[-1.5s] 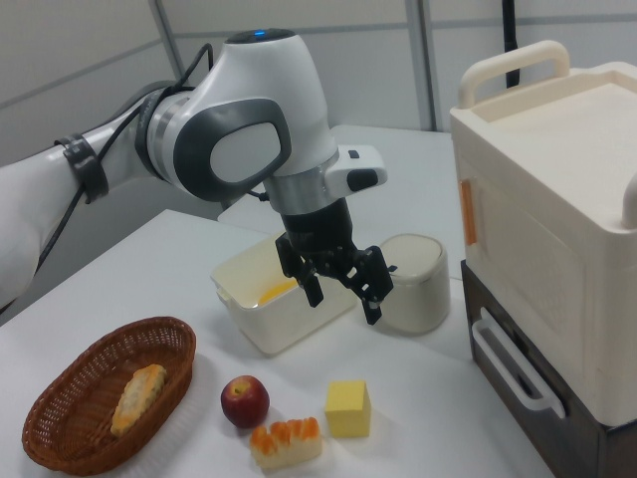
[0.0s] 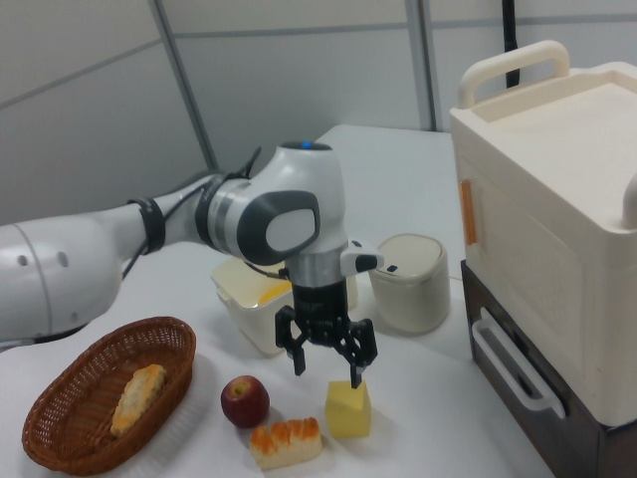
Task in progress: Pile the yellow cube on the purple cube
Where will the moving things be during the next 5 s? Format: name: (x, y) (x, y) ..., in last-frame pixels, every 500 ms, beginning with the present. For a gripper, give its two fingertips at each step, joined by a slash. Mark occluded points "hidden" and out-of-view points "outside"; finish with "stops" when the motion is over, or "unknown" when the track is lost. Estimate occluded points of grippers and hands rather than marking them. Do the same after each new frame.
yellow cube: (348, 408) (349, 408) (349, 408) (351, 410) (362, 423) (373, 435) (384, 449) (395, 471) hidden hidden hidden
gripper: (355, 385)/(304, 374) (373, 400)/(322, 395) (369, 401)/(321, 397) (364, 391)/(338, 388) (359, 382)/(334, 379) (396, 424)/(364, 419) (403, 422)/(372, 417) (420, 443)/(387, 437) outside outside outside

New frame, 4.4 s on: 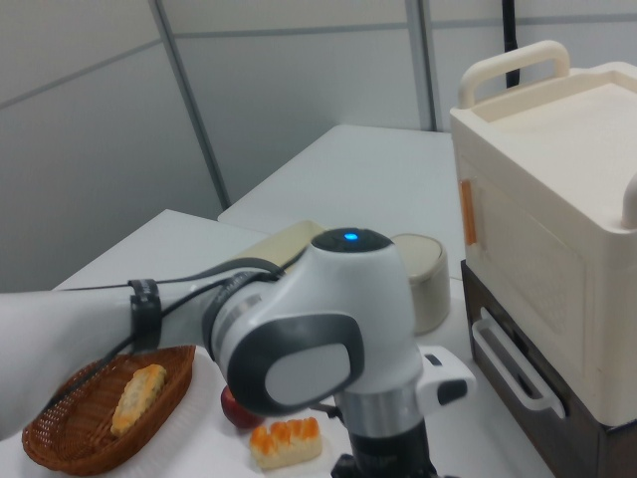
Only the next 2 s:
gripper: outside outside outside (401, 387)/(335, 381) (340, 327)/(288, 320)

